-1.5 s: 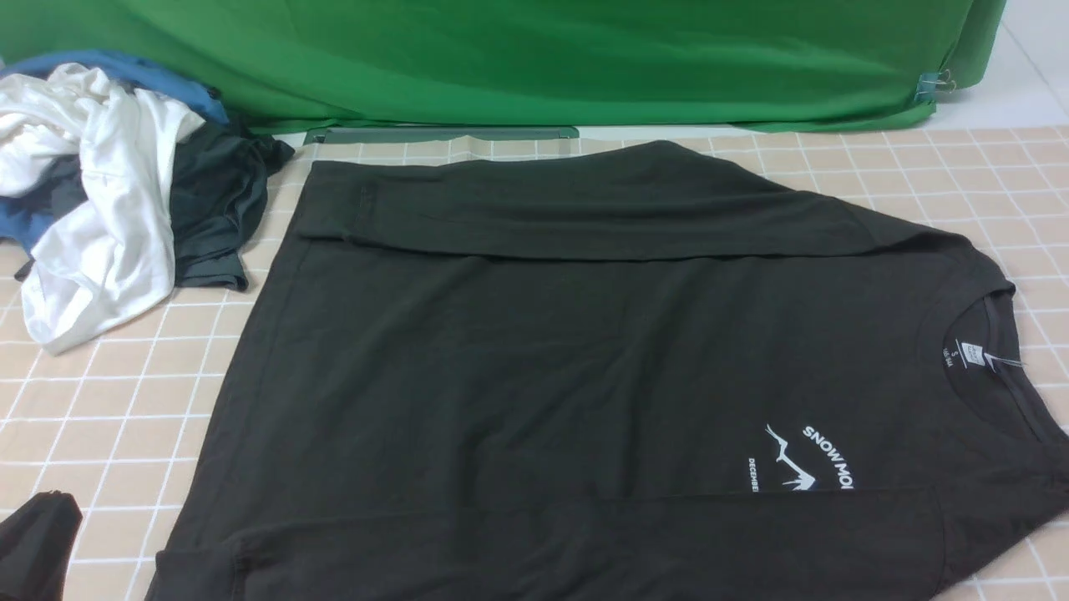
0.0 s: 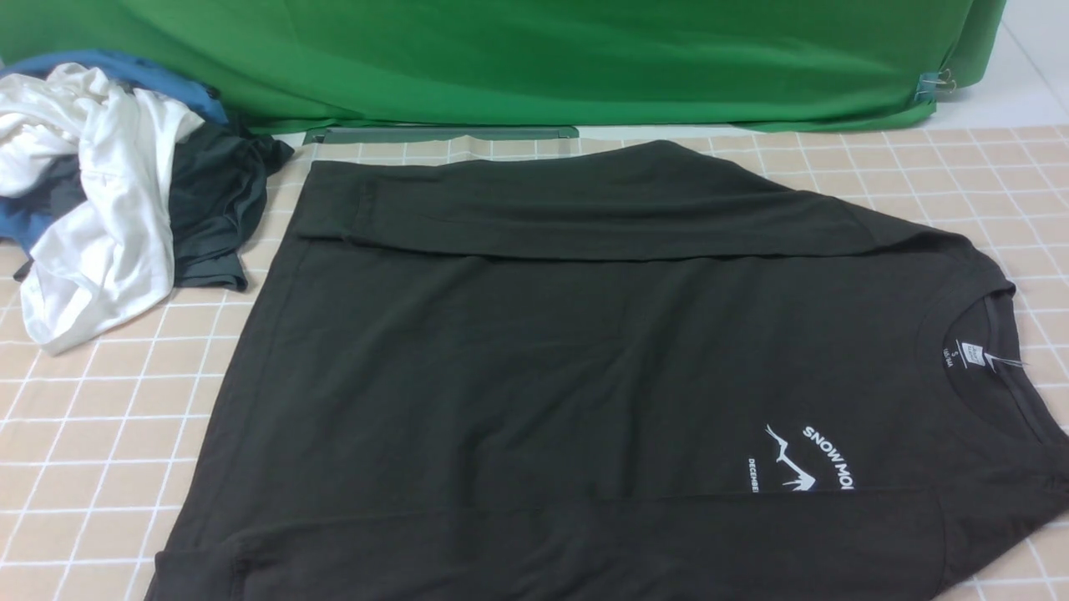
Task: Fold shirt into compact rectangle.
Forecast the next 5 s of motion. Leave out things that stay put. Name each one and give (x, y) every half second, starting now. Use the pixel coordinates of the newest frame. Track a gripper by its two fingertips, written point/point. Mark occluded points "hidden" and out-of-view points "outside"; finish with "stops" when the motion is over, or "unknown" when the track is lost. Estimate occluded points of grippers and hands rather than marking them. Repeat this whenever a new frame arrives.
robot's left gripper: outside (62, 498)/(65, 497) (162, 582)/(165, 582) (141, 541)/(198, 540) (145, 552)/(207, 551) (186, 568)/(196, 568) (160, 571)/(179, 570) (149, 566)/(208, 565) (171, 552)/(198, 553) (168, 559)/(188, 560) (175, 576)/(180, 576)
robot's right gripper: outside outside outside (1025, 339)/(1031, 336) (1024, 328)/(1029, 325) (1024, 327)/(1029, 324) (1023, 326)/(1029, 323) (1022, 325)/(1029, 321) (1003, 341)/(1009, 338) (994, 281)/(1001, 278) (989, 274)/(996, 272)

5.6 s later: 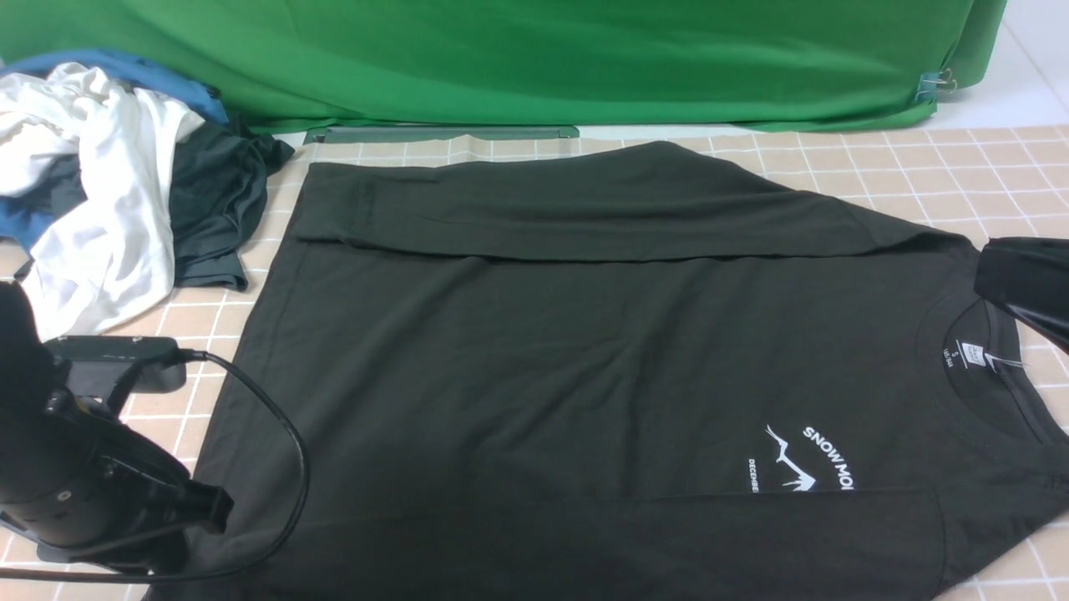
robot's left gripper: (151, 561)/(172, 563) (143, 571)/(204, 578) (173, 594)/(178, 595) (158, 480)/(163, 480) (203, 334)/(208, 335) (222, 280)/(227, 281) (193, 239)/(234, 245) (475, 454)/(478, 455) (583, 593)/outside (614, 544)/(672, 593) (635, 533)/(694, 577)
robot's right gripper: (990, 265)/(997, 262) (990, 261)/(997, 259) (991, 259)/(997, 256) (986, 255)/(993, 253) (924, 278)/(930, 276) (891, 304)/(898, 301) (891, 381)/(899, 378) (1010, 409)/(1015, 407) (965, 394)/(970, 393) (961, 383)/(966, 382) (954, 374)/(961, 372)

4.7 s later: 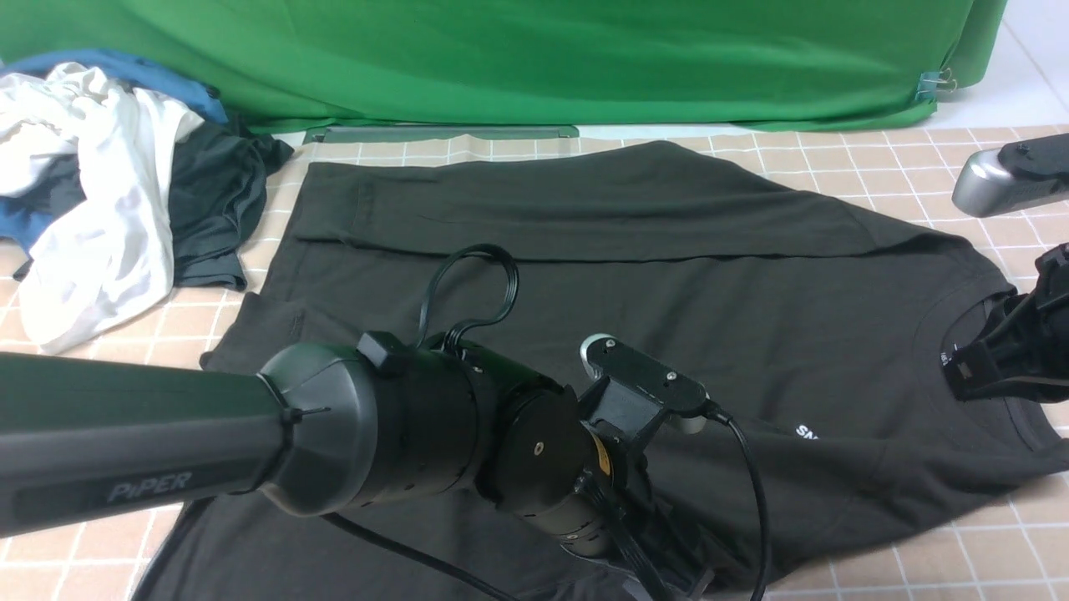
robot's left gripper: (626, 536)/(685, 582) (645, 558)/(684, 585) outside outside (452, 327)/(454, 327) (285, 222)/(309, 218) (303, 240)/(353, 227) (328, 233)/(332, 232) (287, 190)/(291, 190) (248, 345)/(253, 345) (230, 415)/(245, 413)
robot's right gripper: (958, 380)/(964, 378) (953, 372)/(960, 370) (952, 373)/(961, 370) (950, 373)/(962, 370) (949, 373)/(962, 369) (946, 367)/(962, 362) (944, 359)/(962, 354) (943, 356)/(962, 351) (942, 351)/(961, 346) (940, 333)/(958, 328) (939, 328)/(958, 323)

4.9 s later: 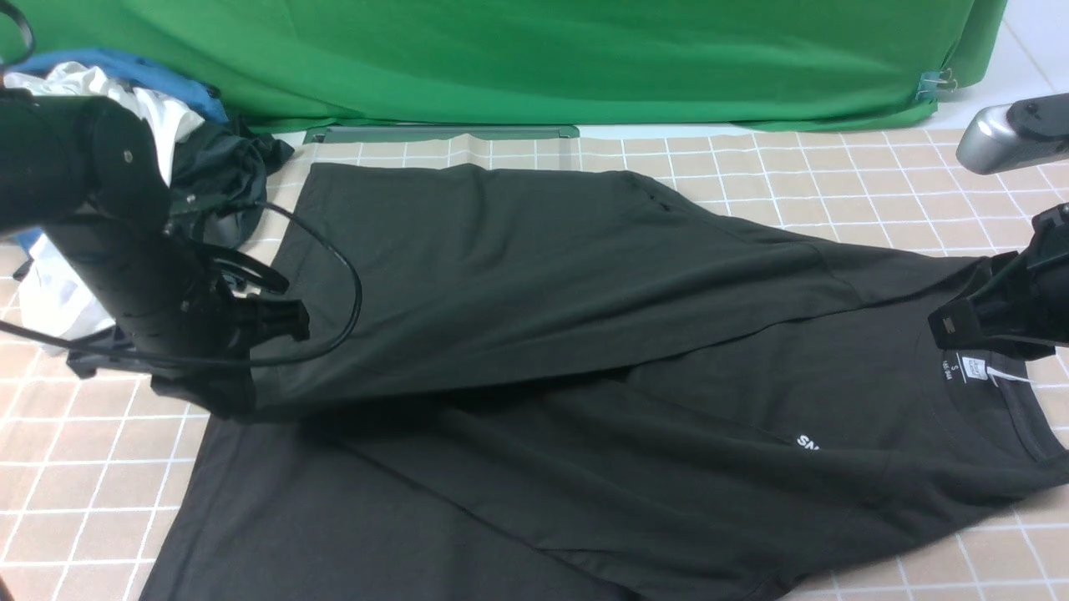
dark long-sleeve shirt: (575, 397) (575, 397) (575, 397) (575, 397) (572, 400) (568, 404) (575, 397) (587, 354) (589, 318) (591, 290) (591, 290)
robot's left gripper: (237, 407)/(244, 406) (178, 455)/(212, 453) outside outside outside outside (107, 599)/(113, 599) (138, 365)/(144, 364) (232, 187)/(237, 185) (282, 185)/(286, 183) (283, 191)/(287, 189)
robot's right gripper: (939, 329)/(958, 324) (942, 346)/(960, 341) (944, 360)/(962, 355) (945, 367)/(964, 362) (914, 485)/(943, 470) (815, 599)/(876, 534) (806, 560)/(814, 551) (819, 457)/(825, 451) (810, 260)/(817, 256) (750, 197)/(776, 183) (645, 234)/(677, 203)

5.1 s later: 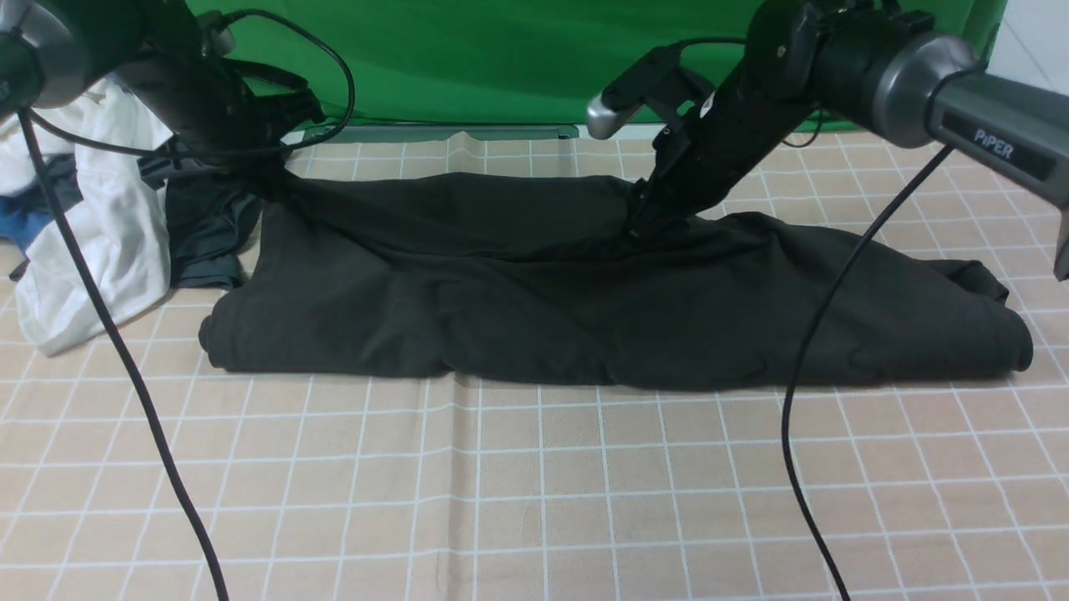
robot's left gripper: (283, 192)/(287, 190) (284, 194)/(287, 192) (275, 140)/(278, 139) (273, 153)/(276, 151) (271, 152)/(275, 151) (279, 145)/(283, 143) (260, 138)/(291, 128) (343, 169)/(345, 169) (358, 302)/(361, 303) stops
robot's right gripper: (631, 237)/(664, 205) (620, 249)/(636, 232) (633, 163)/(635, 161) (587, 255)/(603, 224) (598, 245)/(600, 240) (608, 134)/(611, 129) (597, 148)/(615, 124) (716, 130)/(719, 127) (838, 203)/(877, 186) (842, 257)/(863, 248) (890, 230)/(895, 229)

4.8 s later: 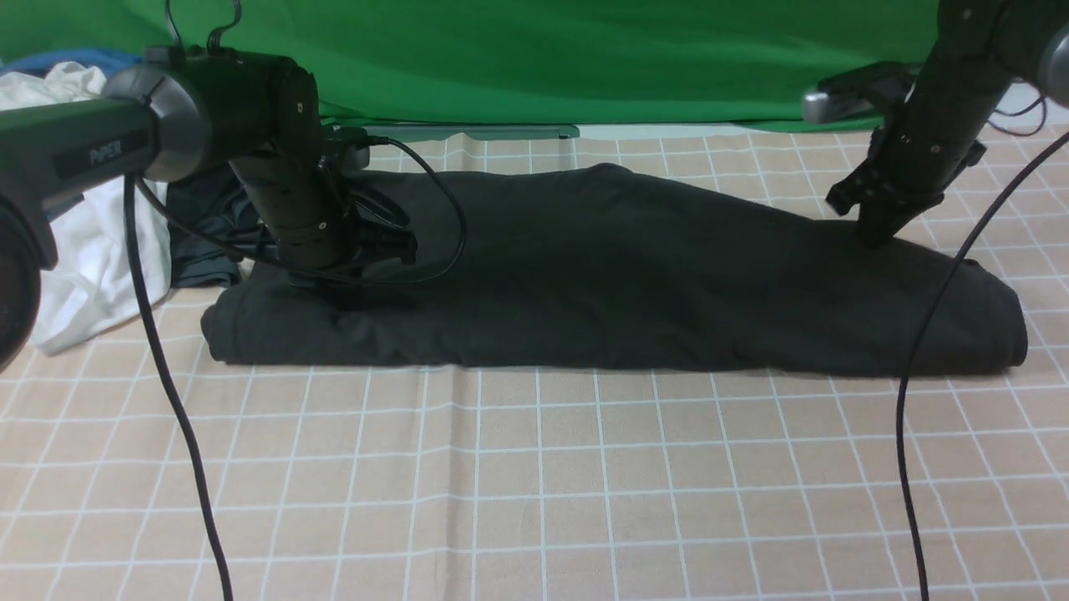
dark long-sleeve shirt: (588, 277) (589, 277) (590, 277) (590, 277) (590, 277) (583, 280) (575, 286) (578, 298) (589, 356) (590, 425) (587, 426)
robot's left gripper: (353, 305)/(355, 305) (355, 305)/(357, 305) (329, 250)/(332, 250) (175, 290)/(180, 289) (199, 326)/(275, 316) (243, 344)/(253, 343) (181, 316)/(193, 316) (199, 320)/(210, 320) (174, 414)/(186, 412) (150, 497)/(194, 491) (127, 442)/(170, 436)
robot's right gripper: (870, 238)/(875, 237) (897, 213)/(914, 207) (983, 102)/(994, 99) (1003, 215)/(1008, 215) (966, 216)/(971, 216) (971, 221)/(995, 221) (943, 289)/(1019, 285) (941, 346)/(960, 345) outside (1067, 464)/outside (1030, 457)/outside

